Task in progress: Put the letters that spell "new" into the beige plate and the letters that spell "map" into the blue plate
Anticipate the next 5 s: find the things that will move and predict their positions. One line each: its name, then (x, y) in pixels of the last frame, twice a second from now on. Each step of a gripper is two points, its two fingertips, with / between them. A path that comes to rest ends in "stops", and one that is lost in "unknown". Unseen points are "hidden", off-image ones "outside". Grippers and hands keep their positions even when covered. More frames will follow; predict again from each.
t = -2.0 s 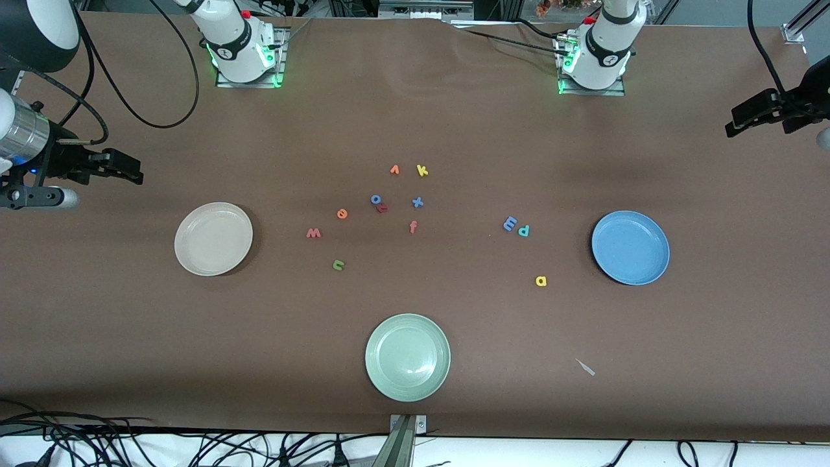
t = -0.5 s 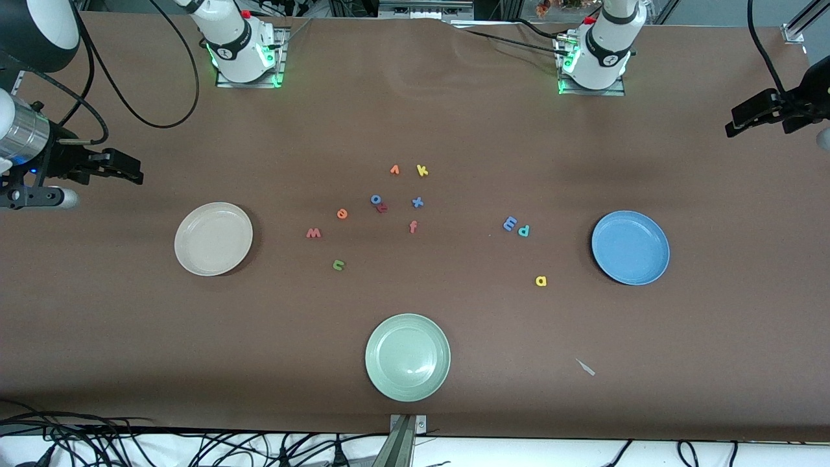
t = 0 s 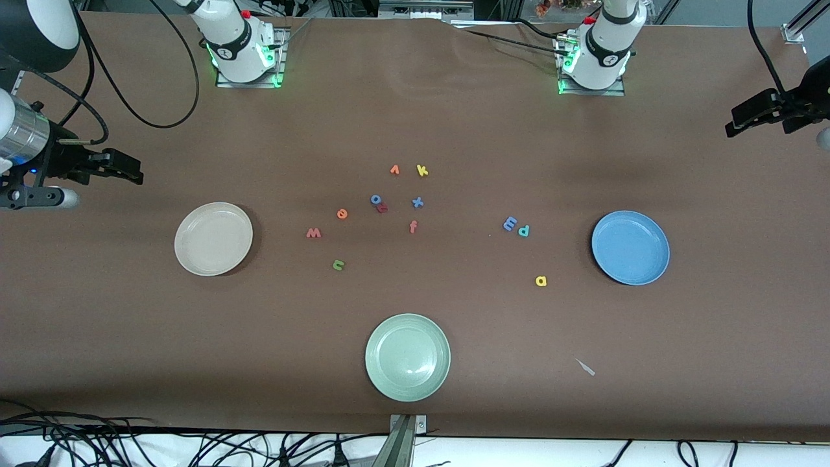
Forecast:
robot's right gripper: (91, 180)/(140, 180) (91, 180)/(140, 180) (91, 180)/(140, 180) (91, 180)/(140, 180) (91, 180)/(140, 180) (91, 180)/(140, 180) (91, 180)/(140, 180) (91, 180)/(140, 180) (92, 180)/(140, 180) (108, 183)/(156, 181) (159, 197)/(204, 190)

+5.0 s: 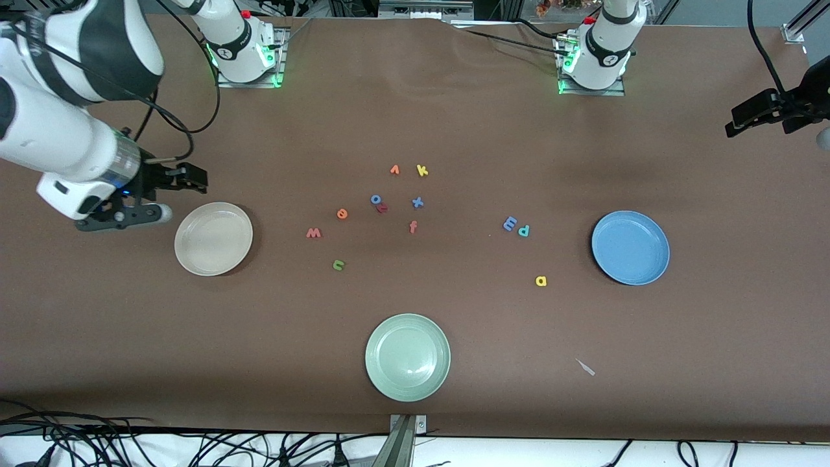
robot's left gripper: (729, 131)/(782, 128) (729, 131)/(782, 128) (725, 132)/(778, 129) (714, 150)/(766, 147) (654, 200)/(699, 202) (600, 221)/(641, 226) (540, 238)/(575, 244) (533, 260)/(567, 264) (526, 276)/(559, 279) (529, 280)/(557, 283) (533, 285)/(549, 286)
robot's right gripper: (155, 196)/(201, 189) (210, 209)/(252, 204) (260, 212)/(299, 213) (295, 202)/(330, 208) (311, 204)/(344, 212) (320, 207)/(352, 216) (329, 207)/(359, 216) (332, 209)/(355, 215) (333, 210)/(353, 216) stops

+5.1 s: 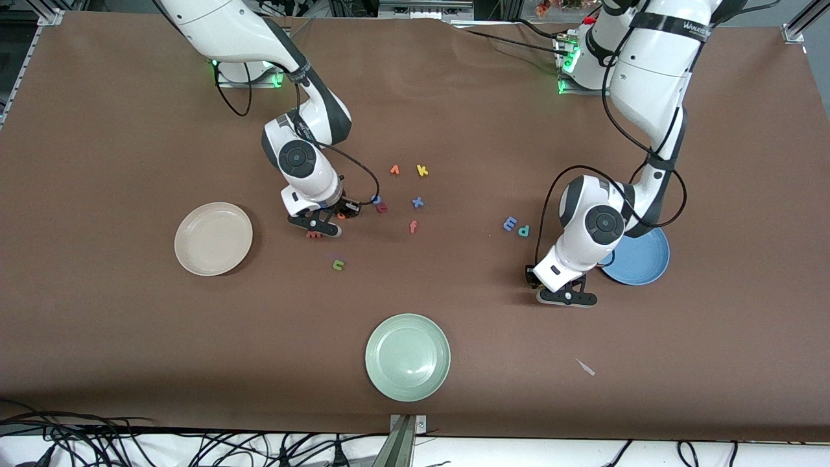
orange letter e: (342, 214) (340, 215) hidden hidden hidden hidden (226, 250) hidden (226, 250) stops
robot's left gripper: (534, 285)/(548, 286) (535, 286)/(547, 287) (542, 286)/(553, 287) (588, 266)/(600, 268) (606, 244)/(622, 247) (588, 249)/(610, 254) (518, 235)/(548, 238) (518, 233)/(540, 235) stops
robot's right gripper: (338, 212)/(347, 215) (336, 213)/(345, 216) (312, 219)/(322, 222) (272, 228)/(283, 229) (227, 238)/(238, 236) (206, 241)/(226, 238) (217, 242)/(252, 238) (259, 238)/(293, 239) (292, 241)/(325, 249) (314, 248)/(344, 260) (325, 249)/(354, 261)

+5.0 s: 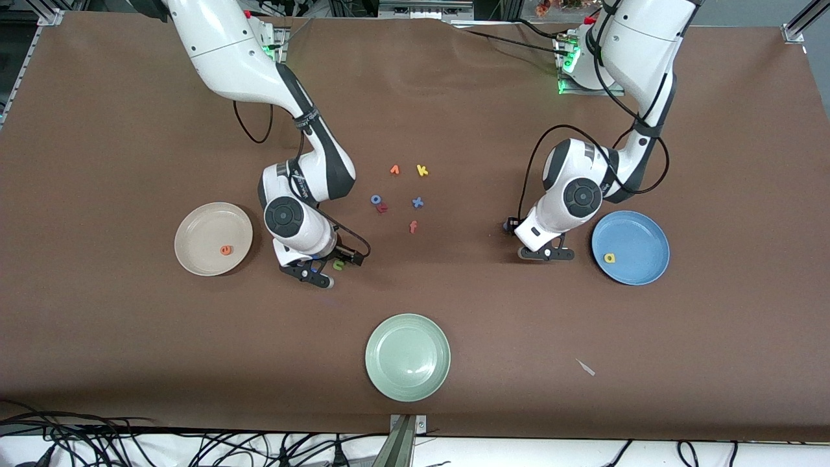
green letter n: (338, 265) (338, 265) (338, 265) (338, 265) (337, 265) (337, 265) (336, 265) hidden hidden (263, 242) (240, 236)
robot's left gripper: (513, 231)/(536, 232) (518, 232)/(533, 233) (520, 232)/(530, 233) (547, 243)/(557, 244) (601, 248)/(611, 250) (599, 243)/(623, 251) (547, 236)/(577, 241) (503, 226)/(534, 229) (498, 226)/(525, 228) (494, 223)/(517, 224) (501, 225)/(511, 225)
robot's right gripper: (325, 249)/(354, 261) (326, 252)/(352, 263) (330, 256)/(349, 264) (330, 258)/(347, 264) (329, 259)/(344, 265) (331, 262)/(342, 267) (332, 263)/(342, 267) (331, 262)/(340, 265) (294, 258)/(305, 259) (259, 241)/(269, 241) (236, 237)/(247, 235)

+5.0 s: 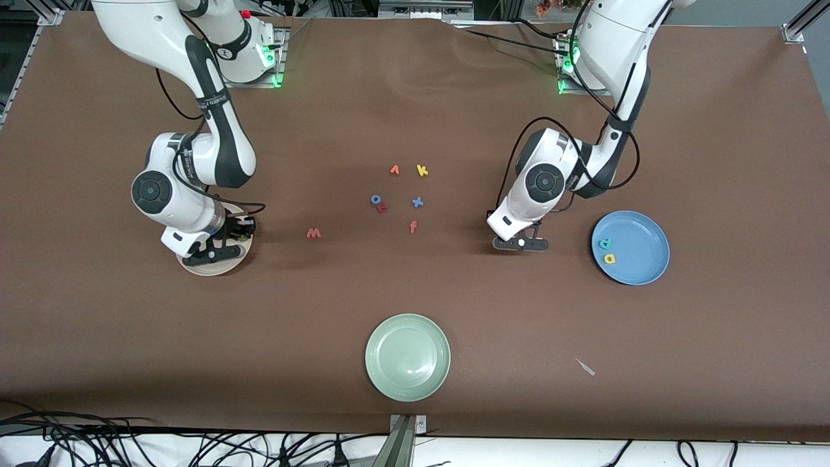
robot's left gripper: (501, 225)/(511, 225) (533, 239)/(543, 240) (609, 245)/(619, 248) (613, 238)/(636, 245) (609, 227)/(641, 237) (657, 209)/(697, 219) (713, 136)/(764, 144) (734, 119)/(790, 120) (742, 135)/(797, 135) (731, 132)/(786, 133) (730, 133)/(784, 134)
robot's right gripper: (237, 237)/(247, 235) (225, 239)/(245, 234) (237, 240)/(271, 231) (268, 234)/(299, 218) (284, 236)/(307, 211) (287, 246)/(301, 216) (298, 245)/(310, 215) (304, 246)/(314, 218) (309, 246)/(317, 224) (312, 242)/(315, 233) (309, 241)/(312, 233)

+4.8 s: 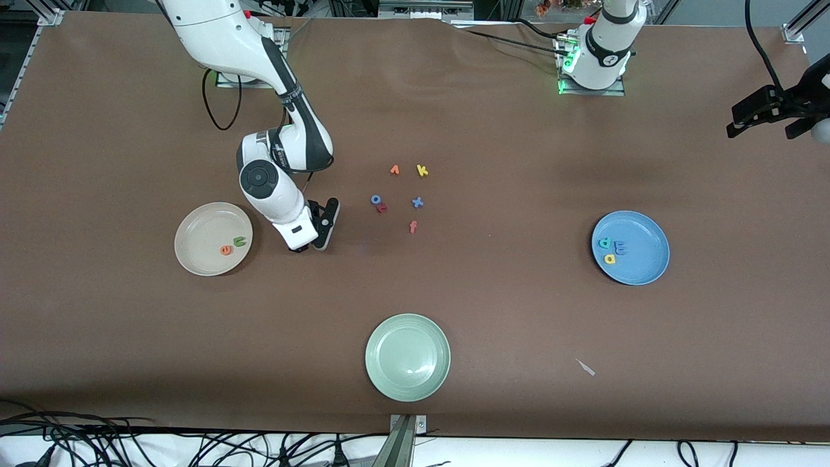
robot's right gripper: (311, 242)/(315, 233) (280, 242)/(284, 233) (233, 245)/(239, 236) (211, 250)/(226, 232) (219, 244)/(250, 226) (246, 225)/(283, 215) (254, 207)/(295, 203) (221, 200)/(264, 195) (146, 175)/(193, 173) (98, 152)/(146, 152) (80, 152)/(128, 154)

